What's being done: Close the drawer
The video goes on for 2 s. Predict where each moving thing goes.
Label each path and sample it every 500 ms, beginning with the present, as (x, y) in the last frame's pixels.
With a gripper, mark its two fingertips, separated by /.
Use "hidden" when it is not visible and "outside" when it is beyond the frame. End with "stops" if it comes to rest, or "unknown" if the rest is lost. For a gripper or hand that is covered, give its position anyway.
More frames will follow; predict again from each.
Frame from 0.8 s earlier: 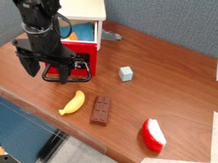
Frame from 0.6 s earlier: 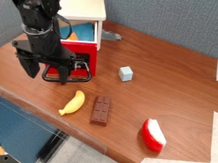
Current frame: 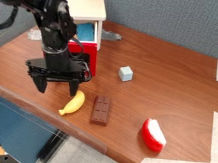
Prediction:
red drawer with black handle: (72, 51) (73, 46) (74, 42) (75, 37) (75, 36)
black gripper: (43, 93)/(73, 96) (43, 85)/(71, 87) (45, 73)/(71, 75) (47, 59)/(72, 60) (47, 58)/(72, 59)

